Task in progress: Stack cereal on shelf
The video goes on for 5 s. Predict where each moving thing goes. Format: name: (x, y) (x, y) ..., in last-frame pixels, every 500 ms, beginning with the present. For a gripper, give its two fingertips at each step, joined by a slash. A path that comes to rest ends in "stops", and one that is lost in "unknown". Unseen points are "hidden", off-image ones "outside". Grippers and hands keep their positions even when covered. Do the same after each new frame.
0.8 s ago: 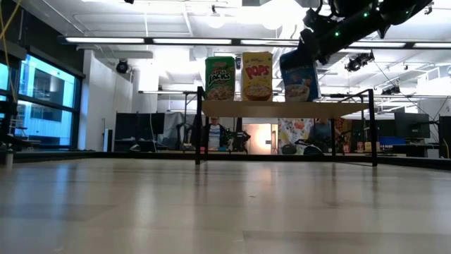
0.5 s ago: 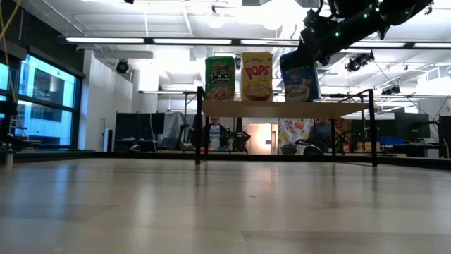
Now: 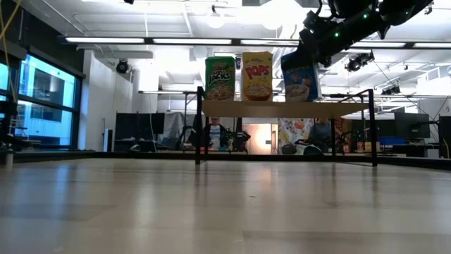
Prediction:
robot's left gripper: outside outside outside outside outside outside outside outside outside (116, 22)/(116, 22) (111, 23)/(111, 23)
robot's right gripper: (282, 69)/(286, 70) (282, 61)/(287, 65) (292, 26)/(297, 33) (304, 35)/(304, 36) (301, 87)/(302, 87) (302, 91)/(302, 91) (306, 94)/(306, 94) (332, 74)/(332, 74) (308, 9)/(308, 9) (305, 26)/(305, 26) (325, 26)/(325, 26)

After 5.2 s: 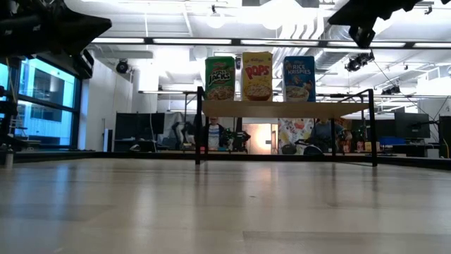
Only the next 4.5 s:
robot's left gripper: (111, 23)/(111, 23) (111, 25)/(111, 25) (115, 56)/(115, 56) stops
robot's right gripper: (329, 21)/(329, 21) (339, 2)/(339, 2) (339, 55)/(339, 55) (340, 100)/(340, 100) (345, 111)/(345, 111) (346, 79)/(346, 80) (349, 55)/(349, 55) (349, 66)/(349, 66) stops

